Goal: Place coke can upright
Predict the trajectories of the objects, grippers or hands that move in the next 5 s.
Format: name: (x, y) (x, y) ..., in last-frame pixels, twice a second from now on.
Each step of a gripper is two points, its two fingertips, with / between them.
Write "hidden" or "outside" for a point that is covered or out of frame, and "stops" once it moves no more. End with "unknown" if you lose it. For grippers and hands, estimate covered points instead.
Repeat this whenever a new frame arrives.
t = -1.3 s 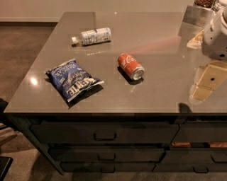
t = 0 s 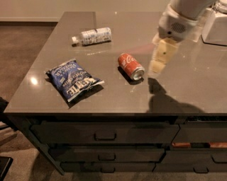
red coke can: (131, 66) (131, 66) (131, 66) (131, 66) (131, 66) (131, 65) (131, 62) (131, 58) (132, 52) (133, 49) (132, 51)
robot gripper: (153, 76)/(155, 41) (136, 72)/(149, 44) (120, 68)/(143, 46) (107, 66)/(139, 49) (107, 68)/(136, 54) (109, 67)/(133, 57) (113, 61)/(132, 53) (116, 55)/(130, 49) (118, 46)/(129, 42) (121, 42)/(129, 38) (122, 44)/(128, 38)

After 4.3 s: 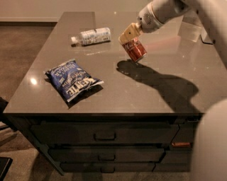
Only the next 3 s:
red coke can: (133, 48) (132, 50) (132, 48) (132, 43) stops
robot gripper: (121, 41)/(130, 37) (122, 43)/(129, 38) (124, 40)/(130, 34) (125, 36)/(132, 30) (125, 35)/(133, 28) (125, 35)/(135, 28) (124, 37)/(134, 29)

